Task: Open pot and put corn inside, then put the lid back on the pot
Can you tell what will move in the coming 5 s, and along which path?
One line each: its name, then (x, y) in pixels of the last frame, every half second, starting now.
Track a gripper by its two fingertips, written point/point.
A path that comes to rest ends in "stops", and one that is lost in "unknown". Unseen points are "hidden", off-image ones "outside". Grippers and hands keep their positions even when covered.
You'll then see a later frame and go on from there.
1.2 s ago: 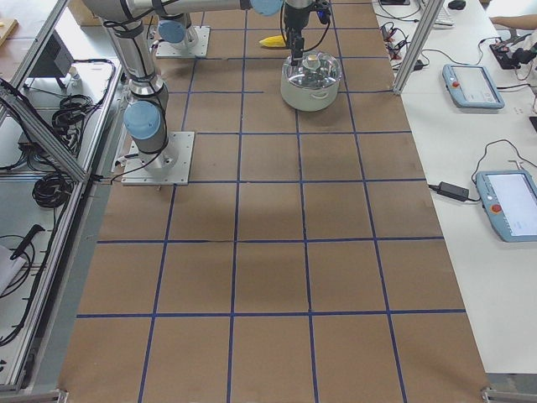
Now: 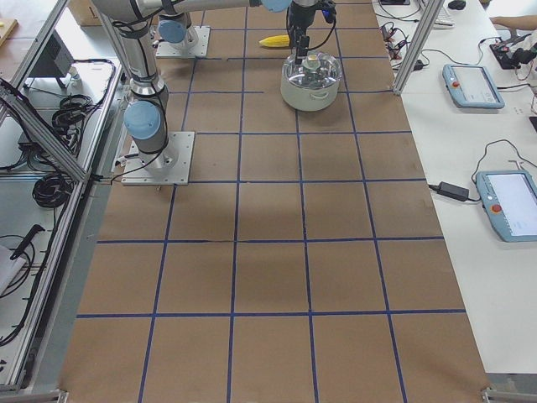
glass pot lid: (312, 69) (312, 69) (312, 69) (312, 69) (312, 69) (312, 68) (313, 67) (315, 69) (319, 75) (324, 81) (320, 93)
robot's left gripper: outside outside outside outside outside (293, 2)/(295, 12) (288, 15)/(291, 25) (284, 22)/(287, 32) (286, 28)/(289, 37) (284, 32)/(288, 42) (285, 36)/(288, 46)
robot's right gripper: (293, 48)/(298, 64) (306, 44)/(308, 59) (313, 43)/(312, 57) (315, 49)/(313, 62) (313, 51)/(312, 64) (311, 55)/(310, 67) (311, 58)/(311, 66) (314, 50)/(314, 58) (321, 49)/(321, 57) (322, 65)/(324, 75) (317, 80)/(319, 91)

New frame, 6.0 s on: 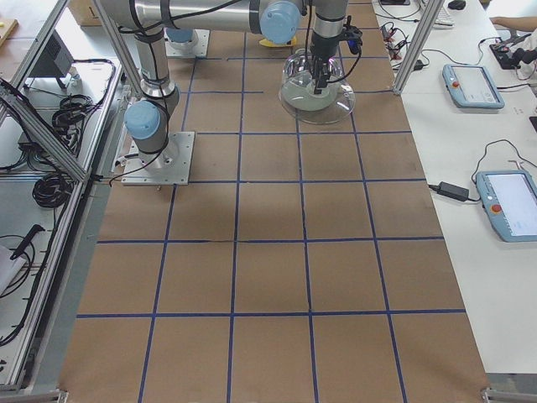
glass pot lid: (317, 98) (317, 98) (317, 98) (317, 98) (317, 98) (317, 98) (317, 98) (317, 99) (316, 99) (316, 95) (316, 76)
yellow corn cob: (278, 41) (278, 41) (283, 30) (290, 23) (296, 37) (301, 55) (306, 65) (311, 66) (314, 70) (311, 79) (311, 78)
robot's left gripper: (287, 33)/(290, 43) (288, 35)/(290, 43) (293, 30)/(294, 34) (301, 16)/(303, 19) (308, 34)/(310, 37) (317, 58)/(319, 61) (322, 62)/(323, 66) (328, 59)/(329, 63) (326, 57)/(331, 66) (327, 51)/(333, 62) (331, 28)/(334, 39)
robot's right gripper: (315, 84)/(318, 94) (315, 84)/(318, 94) (315, 84)/(318, 94) (315, 84)/(318, 94) (315, 84)/(318, 94) (315, 84)/(318, 94) (315, 84)/(317, 94) (315, 84)/(317, 95) (315, 85)/(317, 95) (315, 82)/(318, 92) (316, 66)/(318, 75)

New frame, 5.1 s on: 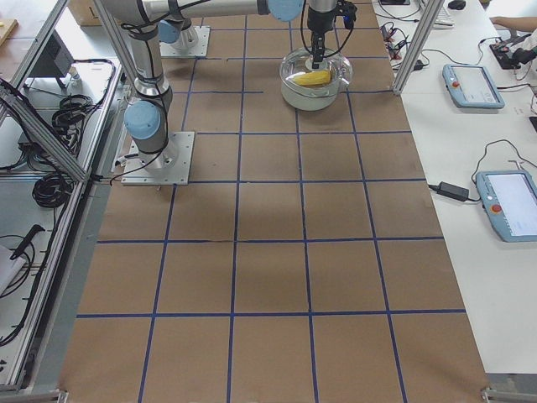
robot's left gripper: (328, 19)/(331, 30) outside/(313, 5) outside outside outside/(296, 3) stops
robot's right gripper: (315, 59)/(316, 68) (313, 47)/(313, 56) (313, 49)/(313, 57) (314, 54)/(314, 61) (311, 56)/(310, 63) (311, 57)/(310, 65) (312, 57)/(311, 65) (312, 58)/(311, 65) (311, 58)/(311, 65) (312, 55)/(312, 66) (316, 50)/(316, 64)

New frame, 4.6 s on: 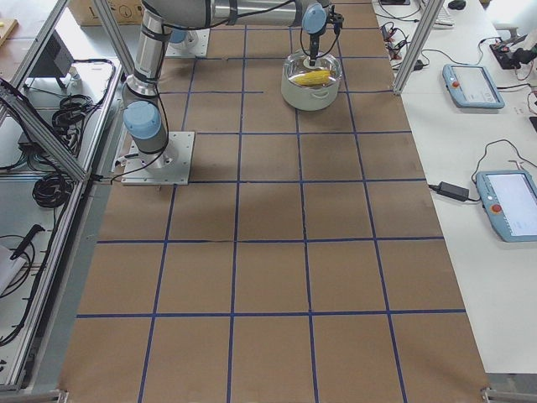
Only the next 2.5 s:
robot's right gripper: (312, 55)/(312, 65) (315, 51)/(316, 65) (294, 52)/(295, 68) (291, 49)/(294, 66) stops

